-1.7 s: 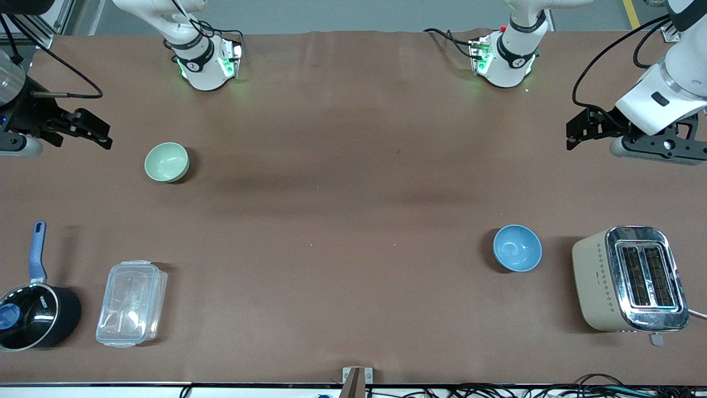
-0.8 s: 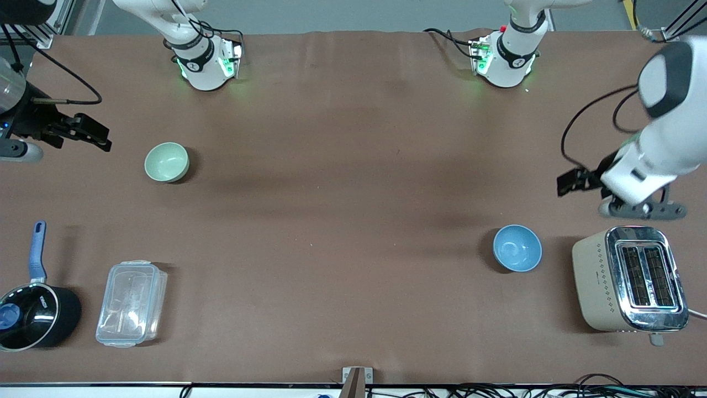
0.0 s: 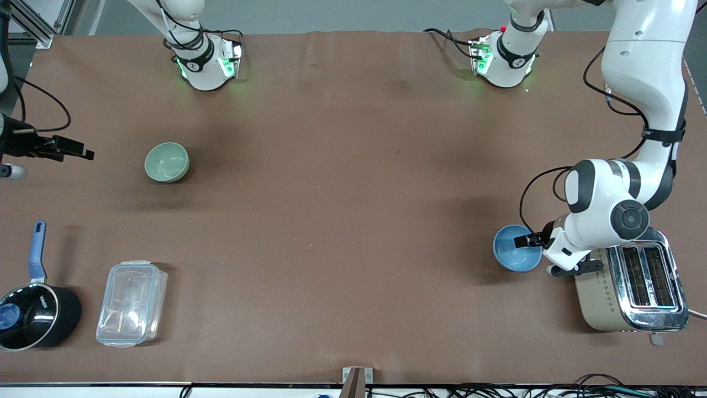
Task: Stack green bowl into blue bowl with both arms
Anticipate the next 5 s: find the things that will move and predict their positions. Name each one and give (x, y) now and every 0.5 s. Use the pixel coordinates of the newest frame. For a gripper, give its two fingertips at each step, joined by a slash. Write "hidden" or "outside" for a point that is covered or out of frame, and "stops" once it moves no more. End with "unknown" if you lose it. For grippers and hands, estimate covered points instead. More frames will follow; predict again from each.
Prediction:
green bowl: (167, 163) (165, 163) (164, 164) (162, 165) (146, 166) (130, 173) (124, 175) (171, 178) (255, 185) (318, 194) (332, 202)
blue bowl: (517, 248) (505, 250) (493, 253) (481, 255) (425, 241) (356, 213) (336, 212) stops
robot's left gripper: (521, 243)/(551, 239) (524, 246)/(547, 241) (527, 245)/(530, 244) (500, 250)/(502, 249) (445, 236)/(447, 235) (375, 208)/(378, 207) (354, 209)/(356, 208) (349, 221)/(367, 216) (422, 239)/(457, 232) (497, 194)/(541, 188) (546, 153)/(595, 154)
robot's right gripper: (70, 162)/(96, 161) (119, 170)/(137, 167) (146, 174)/(155, 171) (154, 170)/(155, 170) (136, 172)/(136, 172) (111, 180)/(113, 180) (92, 184)/(94, 184) (134, 181)/(136, 181) (235, 190)/(236, 190) (299, 192)/(300, 193) (313, 198)/(314, 198)

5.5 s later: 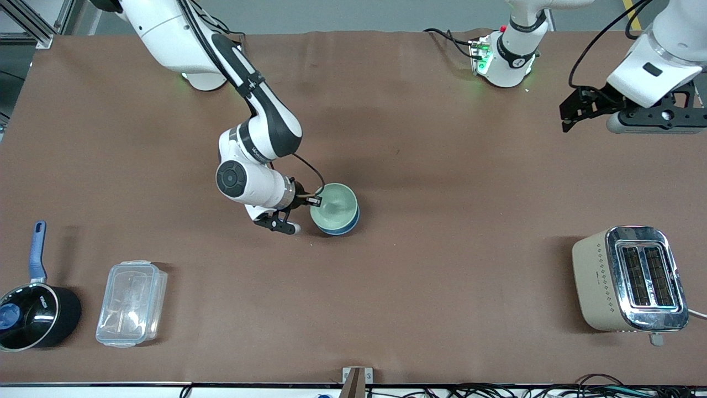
robot's left gripper: (566, 129)/(614, 130) (579, 132)/(626, 132) (580, 134)/(628, 134) (578, 141)/(625, 141) (581, 140)/(629, 140) stops
robot's right gripper: (315, 202)/(316, 203) (315, 203)/(317, 204) (316, 202)/(318, 203) (318, 204)/(320, 204) (318, 207)/(319, 208) (318, 207)/(319, 207) (310, 207)/(321, 210) (254, 219)/(279, 227) (124, 210)/(156, 216) (39, 163)/(81, 163) (16, 156)/(63, 156)

